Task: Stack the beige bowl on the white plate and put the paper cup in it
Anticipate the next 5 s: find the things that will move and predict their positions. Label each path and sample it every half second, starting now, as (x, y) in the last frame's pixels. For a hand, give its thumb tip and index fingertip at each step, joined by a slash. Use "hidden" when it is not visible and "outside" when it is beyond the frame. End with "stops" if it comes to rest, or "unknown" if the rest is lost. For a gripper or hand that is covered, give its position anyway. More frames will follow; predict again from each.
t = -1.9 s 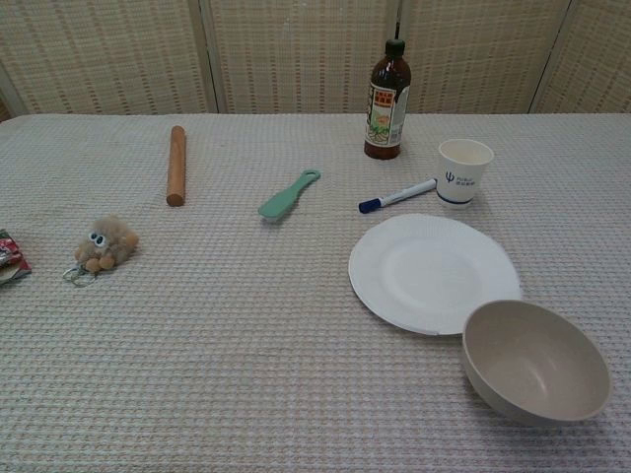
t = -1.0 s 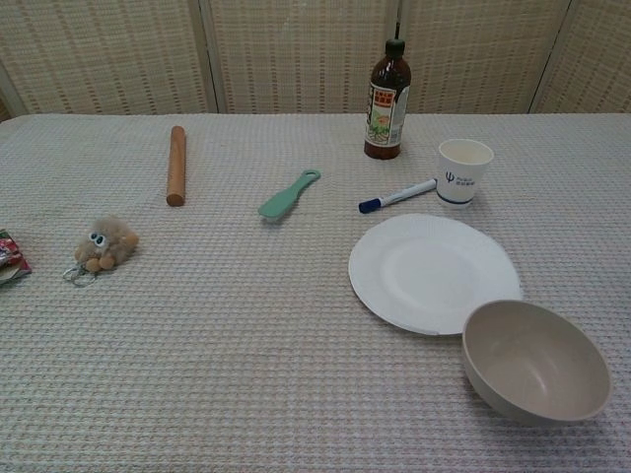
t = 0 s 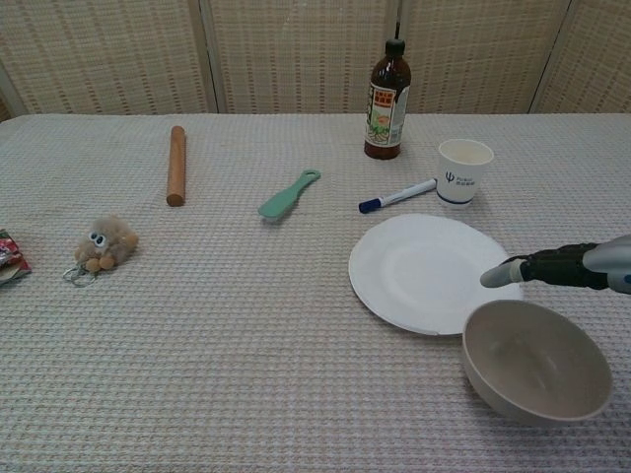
beige bowl: (536, 363) (536, 363) (536, 363) (538, 366) (529, 282) (500, 248) (468, 235) (440, 240) (439, 248) stops
five-fingered robot hand: (629, 410)/(483, 281) (596, 430)/(460, 294) (586, 439)/(455, 306) (576, 429)/(454, 296) (558, 339)/(453, 210) (520, 293)/(439, 185) (482, 271)/(419, 178) (451, 274)/(393, 184) (451, 282)/(391, 194) (458, 282)/(394, 195) (476, 261)/(410, 171)

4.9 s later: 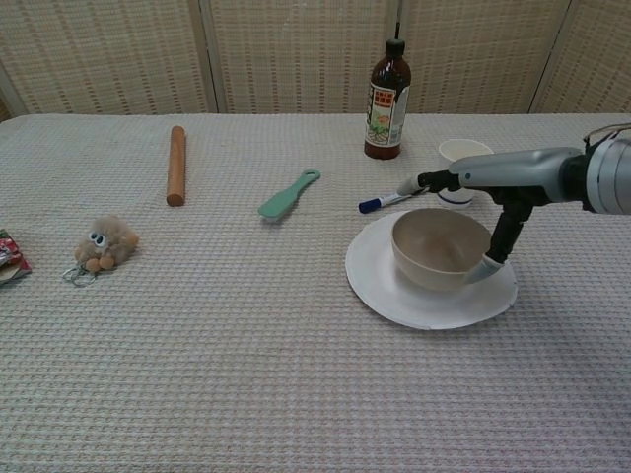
white paper cup with blue logo: (462, 173) (462, 173) (462, 173) (462, 173) (462, 173) (461, 173) (452, 144) (451, 125) (468, 158) (464, 210) (452, 234)
five-fingered robot hand: (467, 279)/(399, 190) (513, 188)/(452, 94) (495, 159)/(452, 84) (476, 170)/(441, 105) (471, 180)/(441, 126) (462, 179)/(448, 140) (452, 151)/(441, 110) (457, 131)/(435, 83) (480, 167)/(447, 118) (474, 222)/(440, 176) (461, 246)/(427, 202)

